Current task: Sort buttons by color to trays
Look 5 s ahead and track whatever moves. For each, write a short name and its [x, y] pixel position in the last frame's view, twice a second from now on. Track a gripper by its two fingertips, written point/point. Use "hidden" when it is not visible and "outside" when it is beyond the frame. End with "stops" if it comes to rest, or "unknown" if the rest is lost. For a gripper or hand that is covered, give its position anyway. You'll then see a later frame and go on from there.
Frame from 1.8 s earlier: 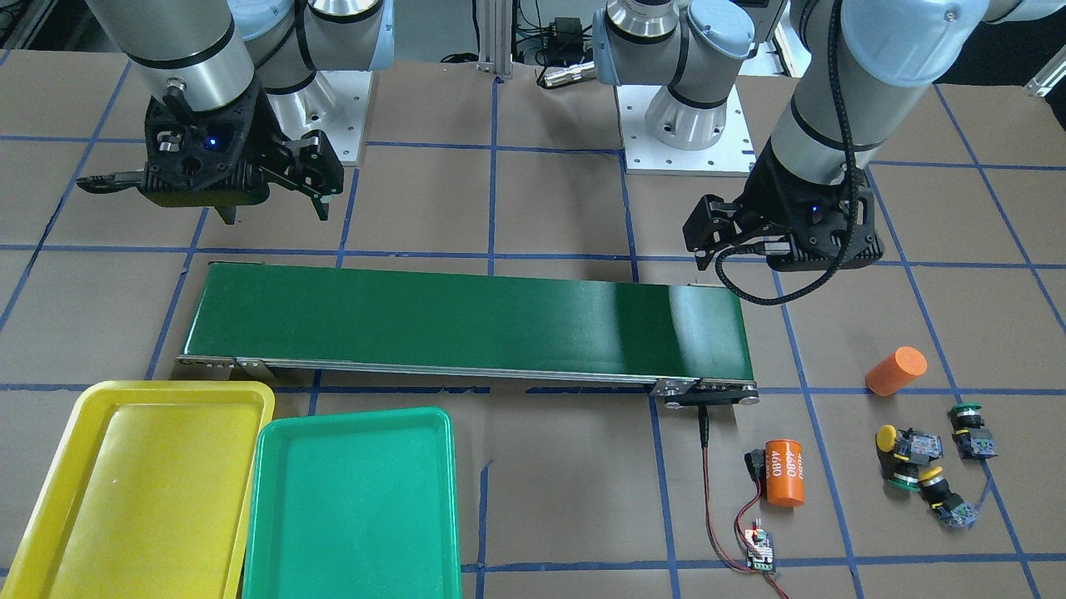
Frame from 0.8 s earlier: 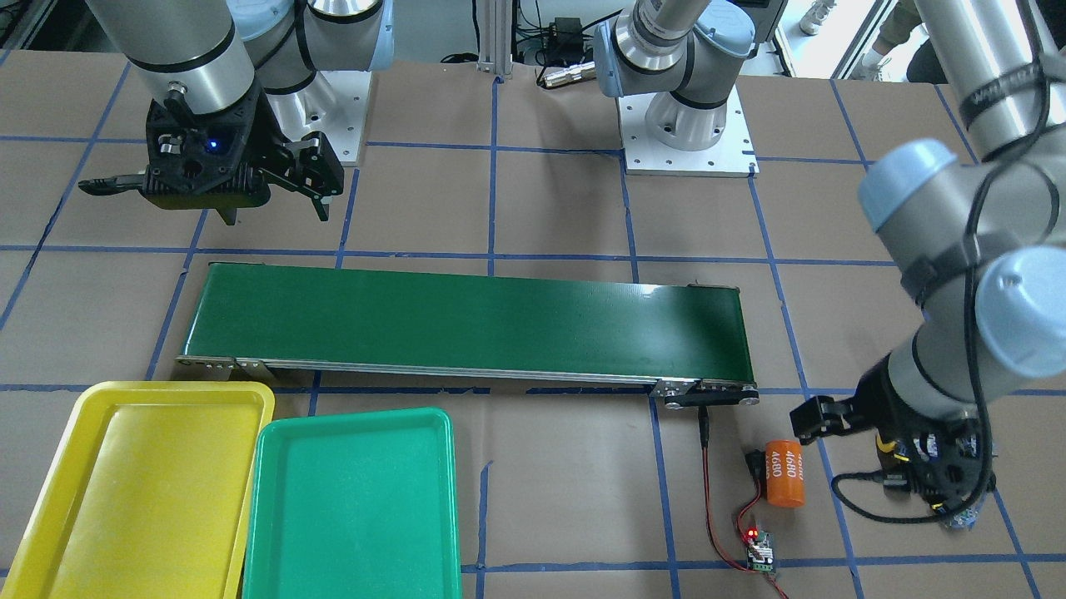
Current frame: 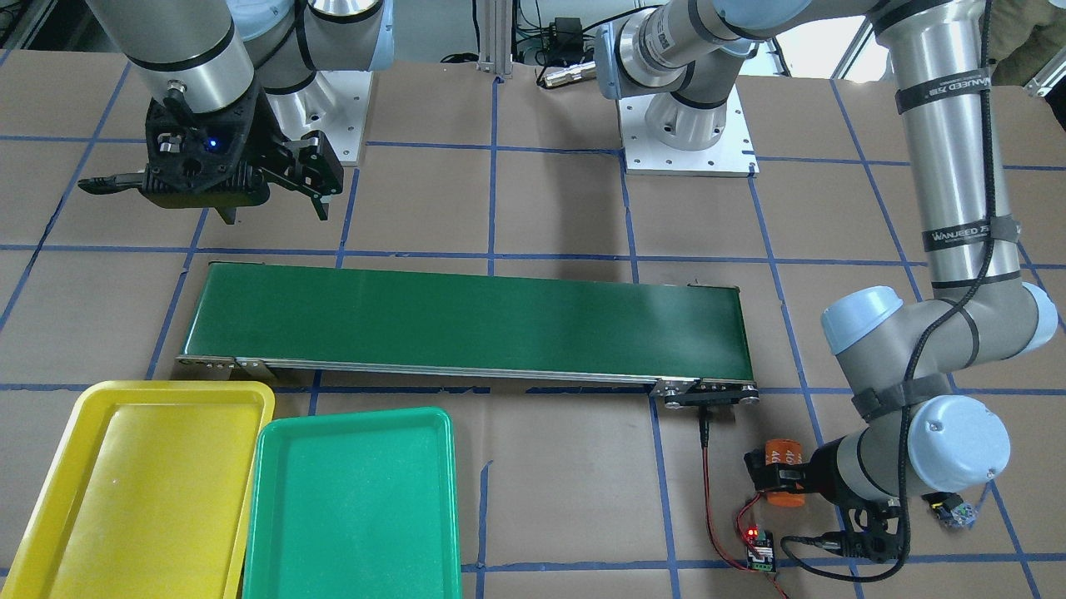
orange cylinder with white print: [784, 473] [788, 473] [782, 442] [776, 408] [707, 317] [685, 305] [669, 303] [661, 310] [651, 312] [639, 311] [627, 311]
robot's left gripper: [824, 490]/[763, 487] [804, 481]/[762, 479] [805, 474]/[772, 472] [792, 413]/[758, 400] [722, 317]/[699, 292] [693, 311]/[679, 283] [673, 319]/[663, 291] [669, 335]/[654, 292] [759, 357]/[714, 311] [914, 365]/[849, 342] [963, 376]/[899, 370]

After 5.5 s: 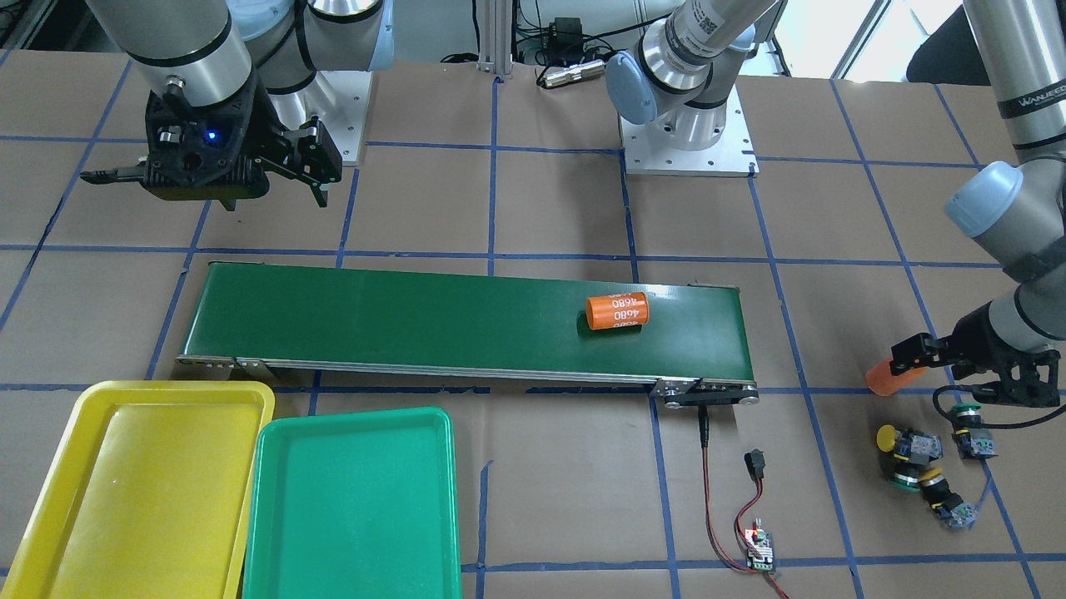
orange cylinder with white print: [616, 311] [606, 311] [596, 311] [585, 312] [575, 314] [564, 316] [553, 314] [542, 313] [533, 312] [523, 311] [511, 311]
plain orange cylinder: [896, 369] [887, 357] [878, 345] [849, 335] [761, 329] [699, 324] [688, 324] [669, 324] [641, 323] [612, 322] [594, 320]
robot's left gripper: [948, 375]/[891, 370] [926, 375]/[875, 370] [912, 364]/[883, 360] [866, 332]/[834, 327] [762, 317]/[728, 312] [712, 316]/[678, 316] [707, 315]/[674, 318] [668, 313]/[611, 323] [668, 311]/[607, 320] [846, 377]/[779, 372] [963, 459]/[895, 445]

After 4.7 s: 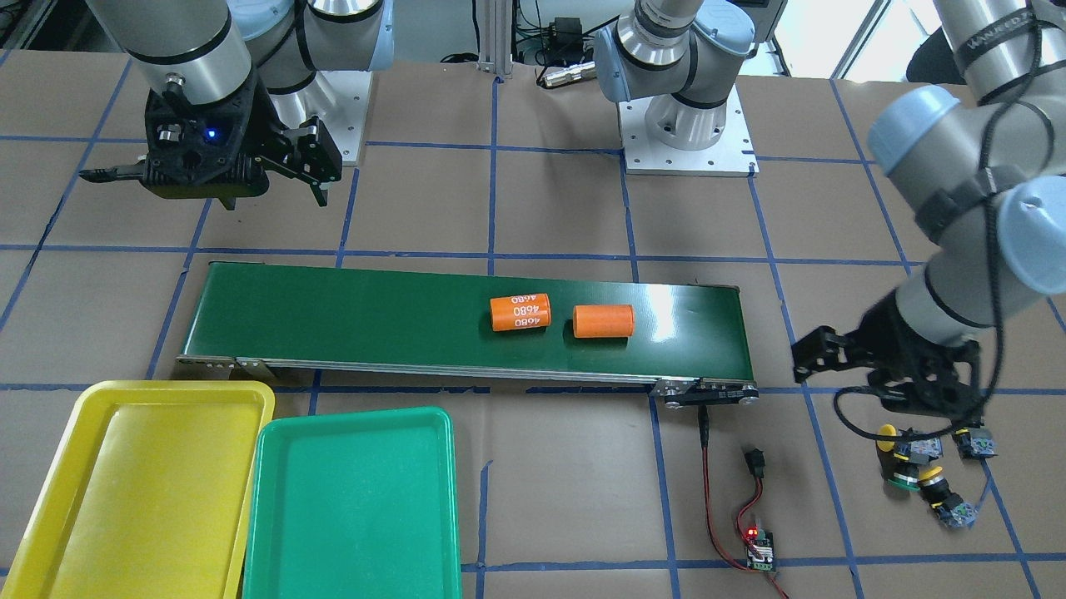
orange cylinder with white print: [520, 311] [506, 311] [495, 311] [484, 311] [474, 310] [462, 310] [453, 309] [443, 308] [434, 308] [419, 308] [410, 307]
plain orange cylinder: [603, 321] [590, 320] [578, 319] [568, 319] [557, 319] [546, 318] [537, 318] [528, 318] [519, 318] [504, 316] [494, 316]
green push button: [903, 471] [903, 471] [903, 470] [904, 468] [899, 437] [885, 391] [804, 362] [727, 346] [652, 331] [635, 330] [628, 329]
robot's left gripper: [908, 410]/[840, 400] [971, 468]/[904, 453] [963, 461]/[903, 446] [936, 456]/[884, 441] [915, 448]/[889, 440] [894, 379]/[867, 371] [748, 316]/[721, 309] [682, 318]/[655, 313] [693, 322]/[646, 316] [852, 370]/[795, 372] [951, 425]/[901, 438]
robot's right gripper: [319, 201]/[236, 205] [319, 202]/[236, 205] [320, 202]/[237, 205] [320, 202]/[237, 206] [319, 204]/[236, 208] [304, 207]/[221, 209] [290, 201]/[208, 200] stops

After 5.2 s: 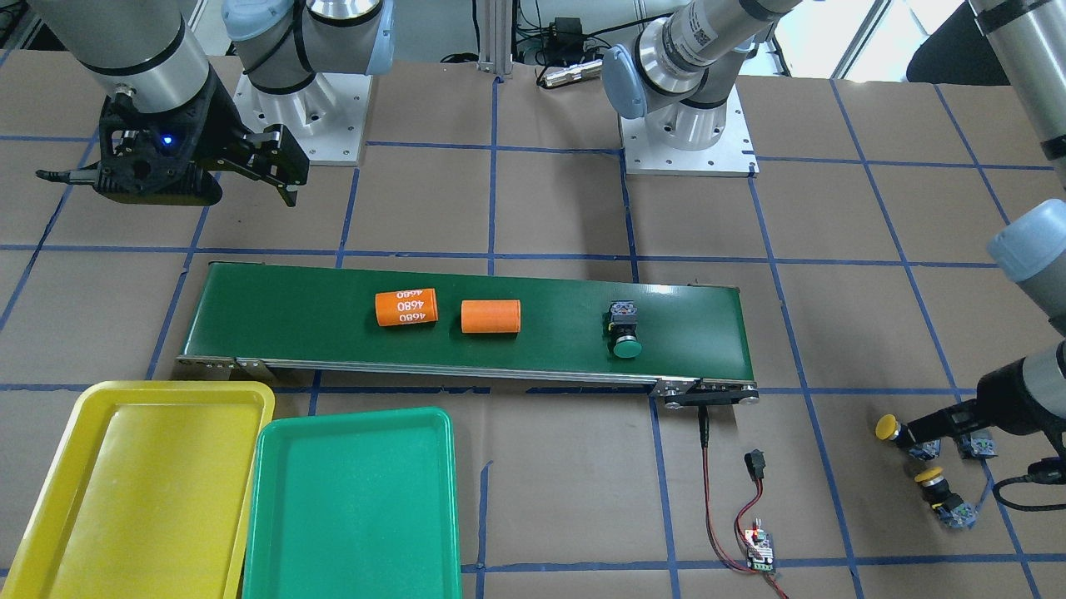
orange cylinder with white print: [406, 306] [393, 305] [379, 305] [368, 304] [358, 304] [347, 304] [336, 304] [325, 303] [313, 302] [302, 302] [292, 301]
plain orange cylinder: [490, 316] [477, 315] [464, 315] [452, 314] [442, 313] [431, 313] [420, 312] [409, 311] [398, 311] [387, 311] [376, 311]
green push button: [625, 329] [611, 329] [598, 328] [586, 328] [577, 328] [567, 328] [556, 327] [544, 326] [534, 326] [523, 325] [513, 325]
yellow push button: [908, 438] [904, 436] [900, 434] [854, 410] [772, 368] [693, 328] [668, 325] [643, 322] [627, 321] [617, 320] [606, 320]
robot's left gripper: [955, 437]/[907, 453] [947, 441]/[900, 460] [923, 438]/[889, 453] [902, 420]/[877, 433] [795, 362]/[772, 382] [690, 313]/[671, 336] [684, 304]/[650, 346] [830, 380]/[784, 414] [985, 487]/[926, 502] [974, 498]/[918, 507] [966, 495]/[917, 503]
robot's right gripper: [288, 201]/[205, 199] [287, 198]/[204, 196] [287, 198]/[204, 196] [287, 199]/[204, 197] [289, 203]/[207, 205] [307, 199]/[229, 204] [322, 203]/[253, 222] [286, 216]/[228, 255] [246, 247]/[201, 297] [234, 254]/[191, 306] [246, 255]/[199, 306]

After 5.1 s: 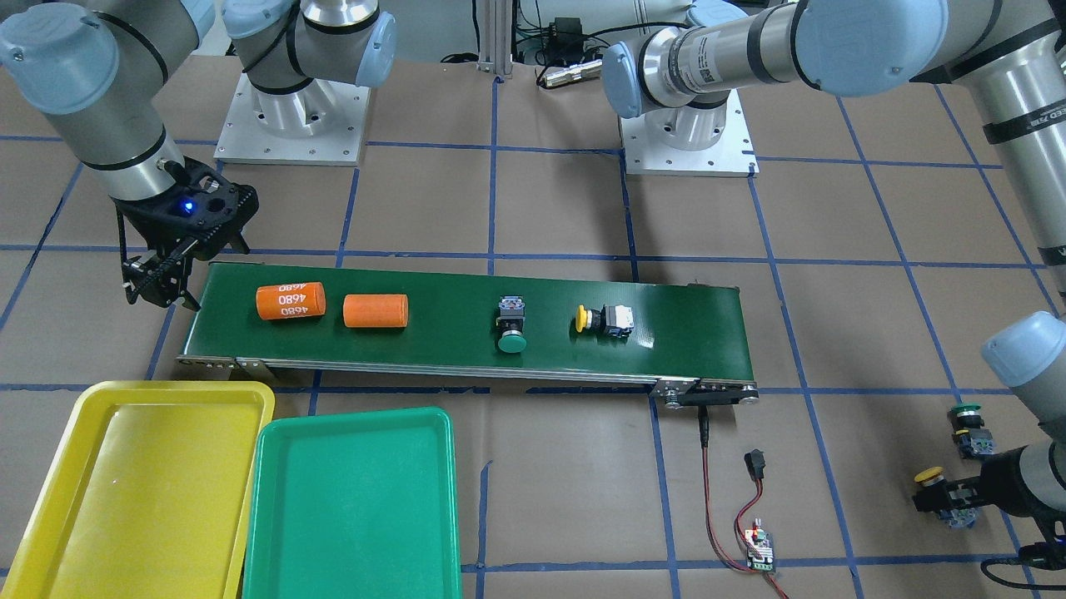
orange cylinder with white print: [290, 301] [279, 300] [266, 299] [254, 298] [239, 298] [224, 298] [211, 297] [199, 295] [179, 302] [144, 324] [123, 338]
plain orange cylinder: [375, 311] [364, 310] [350, 309] [336, 308] [323, 308] [311, 308] [300, 307] [289, 307] [277, 306] [262, 305] [248, 304]
green push button: [511, 324] [501, 324] [487, 324] [472, 323] [459, 322] [447, 321] [436, 321] [426, 321] [414, 321] [400, 320] [389, 319]
yellow push button: [605, 319] [594, 319] [581, 319] [567, 318] [554, 318] [542, 318] [531, 317] [521, 317] [509, 316] [495, 315] [481, 314]
yellow push button: [946, 499] [943, 495] [849, 433] [745, 364] [688, 341] [652, 336] [641, 335] [630, 334] [619, 333] [605, 332] [591, 331]
robot's left gripper: [963, 495]/[918, 503] [948, 487]/[924, 493] [884, 435]/[864, 450] [759, 359]/[743, 381] [675, 322]/[661, 343] [683, 319]/[654, 361] [843, 344]/[801, 377] [1029, 392]/[969, 395] [1041, 444]/[981, 425] [1011, 460]/[953, 439] [993, 458]/[952, 446]
robot's right gripper: [249, 255]/[201, 306] [258, 255]/[208, 305] [262, 259]/[213, 310] [277, 259]/[233, 311] [288, 254]/[250, 307] [300, 252]/[265, 305] [305, 256]/[268, 309] [316, 268]/[263, 311] [354, 270]/[292, 294] [389, 284]/[328, 295] [391, 295]/[331, 302]

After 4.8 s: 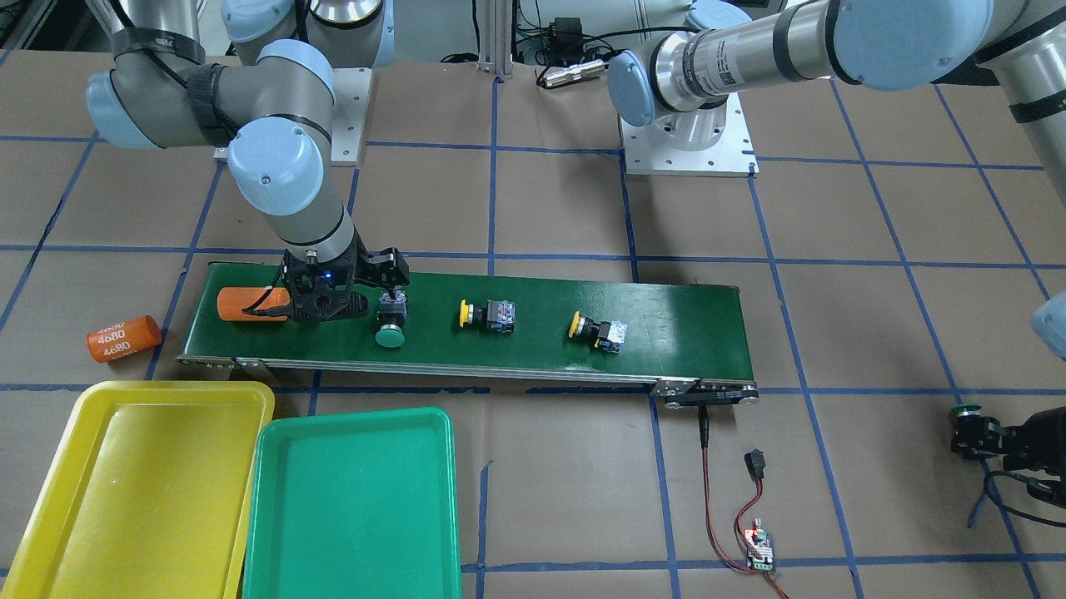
plain orange cylinder: [253, 304] [241, 303] [228, 302] [216, 301] [203, 300] hidden hidden [157, 351] stops
green push button: [391, 319] [385, 319] [375, 341] [364, 365] [353, 388] [330, 449] [320, 486] stops
yellow push button: [486, 314] [474, 314] [462, 314] [450, 313] [438, 313] [426, 312] [414, 311] [403, 311] [391, 311] [381, 310] [370, 310]
yellow push button: [596, 331] [584, 331] [573, 331] [561, 330] [549, 330] [537, 328] [526, 328] [515, 328] [503, 328] [492, 327] [481, 326]
green push button: [971, 433] [963, 416] [874, 388] [775, 359] [676, 329] [642, 331] [625, 334] [615, 333] [605, 333] [594, 332] [583, 331]
robot's left gripper: [1004, 463]/[951, 445] [976, 441]/[952, 437] [901, 409]/[878, 417] [764, 370]/[744, 388] [693, 333]/[676, 352] [653, 334]/[638, 353] [667, 329]/[641, 360] [706, 305]/[660, 344] [739, 256]/[669, 271] [753, 261]/[672, 253] [760, 260]/[677, 244]
robot's right gripper: [390, 292]/[329, 300] [393, 296]/[333, 303] [393, 297]/[341, 303] [382, 301]/[360, 304] [370, 351]/[346, 354] [336, 434]/[311, 437] [329, 433]/[271, 441] [329, 358]/[263, 380] [323, 292]/[273, 324] [311, 266]/[273, 303] [309, 264]/[278, 305]

